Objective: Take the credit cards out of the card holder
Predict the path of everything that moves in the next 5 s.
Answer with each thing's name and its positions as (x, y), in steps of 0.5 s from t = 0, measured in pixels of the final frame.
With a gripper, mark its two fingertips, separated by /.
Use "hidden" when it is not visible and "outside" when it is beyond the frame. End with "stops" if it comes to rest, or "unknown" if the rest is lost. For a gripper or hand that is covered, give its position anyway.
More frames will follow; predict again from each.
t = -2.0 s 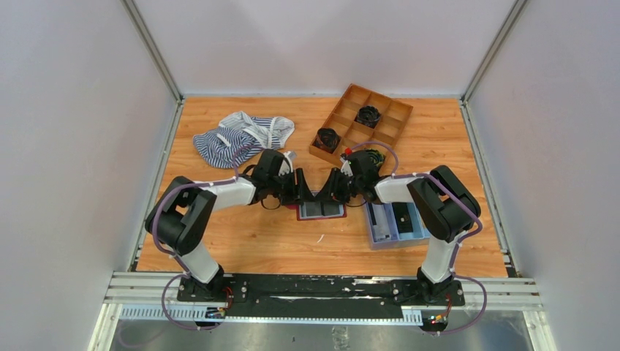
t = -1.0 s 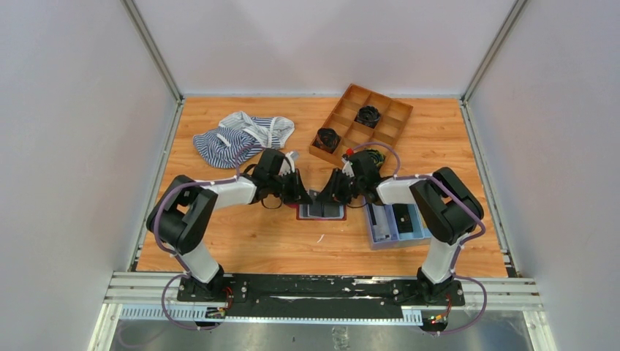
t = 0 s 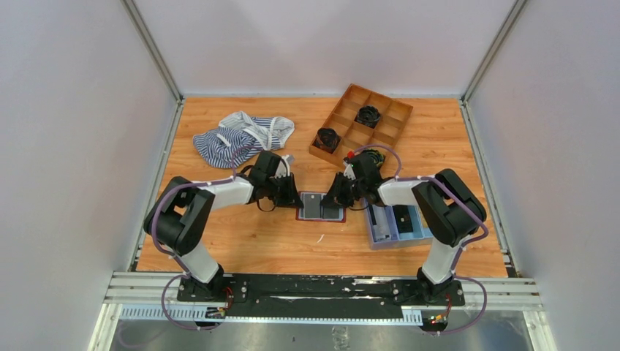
robot's left gripper: (303, 206)/(303, 206) (304, 205)/(305, 205) (304, 205)/(304, 205) (304, 204)/(304, 204) (304, 204)/(304, 204) (305, 204)/(305, 204) (305, 204)/(305, 204) (305, 204)/(305, 204) (305, 204)/(305, 204) (297, 209)/(297, 209) (289, 212)/(289, 212)

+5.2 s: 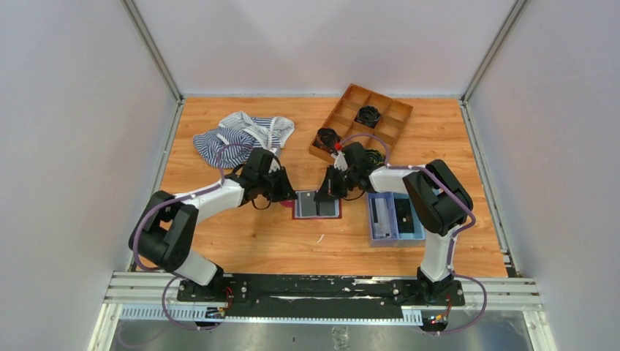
robot's right gripper: (314, 199)/(314, 199) (317, 202)/(319, 203) (318, 202)/(318, 202) (320, 200)/(322, 201) (320, 201)/(322, 202) (319, 200)/(321, 201) (320, 201)/(320, 201) (324, 203)/(324, 203) (329, 202)/(329, 202) (325, 198)/(328, 200) (320, 199)/(325, 202)

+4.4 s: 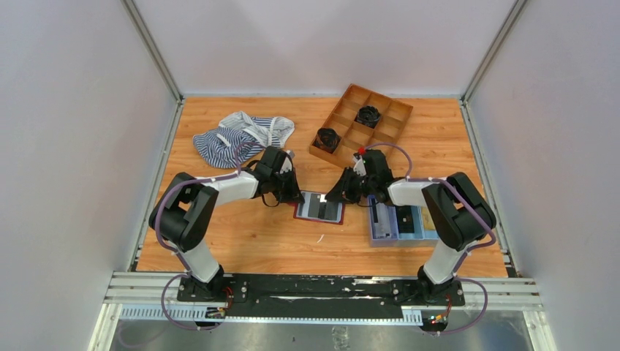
robot's right gripper: (325, 197)/(328, 198) (321, 199)/(325, 202) (319, 199)/(322, 201) (320, 201)/(320, 201) (321, 201)/(321, 201) (322, 203)/(322, 203) (317, 202)/(317, 202) (316, 203)/(316, 203) (313, 201)/(313, 201) (315, 204)/(315, 204) (317, 206)/(318, 207)

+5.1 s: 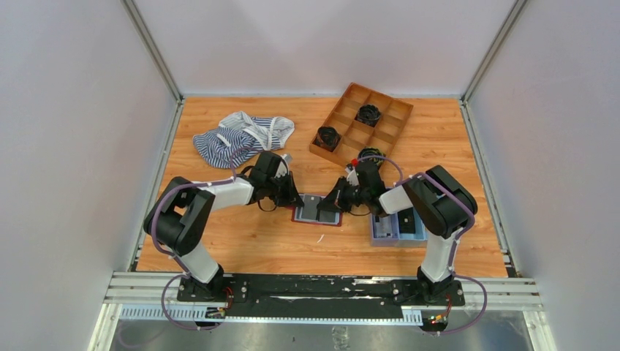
black credit card: (310, 208) (310, 208) (310, 208) (313, 208) (319, 207) (325, 205) (358, 191) (405, 199) (411, 208) (407, 213) (408, 217)
robot's right gripper: (317, 206)/(317, 207) (318, 206)/(318, 206) (318, 206)/(318, 206) (321, 208)/(321, 208) (326, 206)/(326, 206) (331, 206)/(331, 206) (367, 189)/(367, 189) (411, 199)/(411, 199) (416, 204)/(416, 204) (407, 205)/(407, 205) (404, 182)/(422, 187)

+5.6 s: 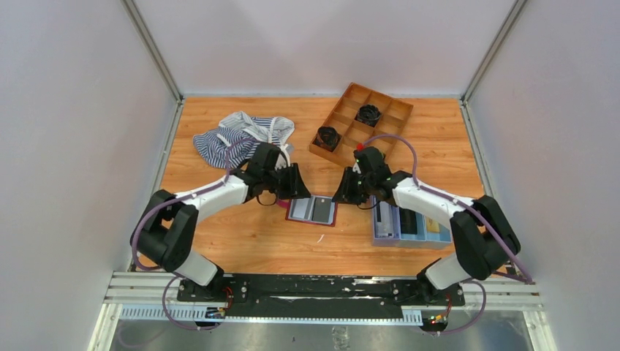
black credit card: (322, 209) (322, 209) (318, 209) (316, 208) (315, 207) (313, 207) (312, 206) (310, 206) stops
robot's left gripper: (305, 197)/(311, 196) (312, 208)/(317, 207) (310, 206)/(315, 205) (312, 206)/(313, 206) (311, 205)/(311, 205) (308, 204)/(309, 204) (308, 202)/(309, 202) (305, 200)/(305, 200) stops
robot's right gripper: (332, 200)/(337, 201) (326, 201)/(330, 203) (324, 203)/(327, 204) (322, 203)/(325, 204) (321, 203)/(323, 204) (320, 203)/(322, 204) (319, 203)/(321, 204) (319, 203)/(321, 204) (319, 203)/(321, 204) (315, 205)/(321, 208) (313, 206)/(318, 210)

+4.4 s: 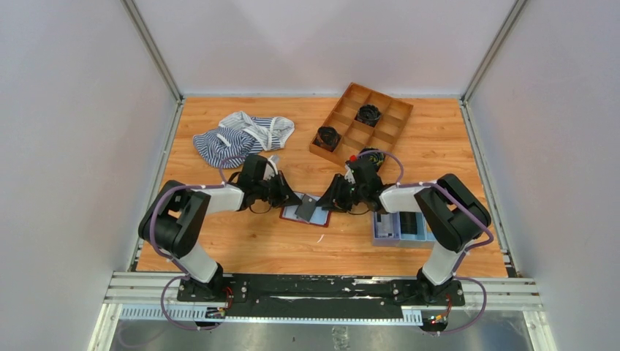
black credit card: (306, 208) (306, 208) (306, 208) (306, 208) (306, 208) (306, 208) (306, 208) (306, 208) (303, 205) (296, 198) (296, 192)
robot's left gripper: (302, 202)/(302, 202) (303, 201)/(303, 201) (303, 202)/(303, 202) (302, 203)/(303, 203) (302, 205)/(303, 204) (300, 203)/(302, 202) (302, 203)/(303, 202) (304, 205)/(304, 205) (299, 198)/(299, 198) (294, 191)/(294, 191) (294, 185)/(294, 185)
robot's right gripper: (316, 204)/(321, 208) (313, 205)/(318, 209) (313, 210)/(318, 214) (313, 211)/(315, 212) (314, 212)/(314, 212) (314, 213)/(314, 213) (314, 213)/(314, 213) (314, 213)/(314, 213) (314, 213)/(314, 213) (316, 213)/(316, 213) (312, 191)/(321, 196)

